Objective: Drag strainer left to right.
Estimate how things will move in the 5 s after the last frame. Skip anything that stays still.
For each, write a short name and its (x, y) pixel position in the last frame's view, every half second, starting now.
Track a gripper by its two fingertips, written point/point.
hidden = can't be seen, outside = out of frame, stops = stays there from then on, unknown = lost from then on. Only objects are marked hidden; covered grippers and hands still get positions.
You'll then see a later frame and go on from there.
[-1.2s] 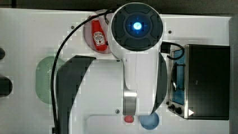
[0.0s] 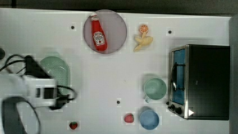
green oval strainer: (53, 80) (53, 80) (53, 80) (56, 80) (60, 80) (64, 80) (75, 79) (93, 78) (109, 77) (121, 78) (126, 79)
gripper: (61, 97)/(45, 80) (43, 108)/(35, 91) (43, 96)/(40, 79) (61, 95)/(61, 80) (68, 93)/(68, 78) (73, 91)/(74, 76) (87, 89)/(88, 75) (103, 86)/(104, 72) (120, 88)/(122, 73) (129, 87)/(130, 73) (137, 89)/(136, 74)

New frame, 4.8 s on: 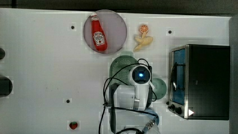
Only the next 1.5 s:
gripper: (135, 88)/(136, 74) (136, 87)/(132, 72) (138, 87)/(129, 70) (142, 99)/(127, 76)

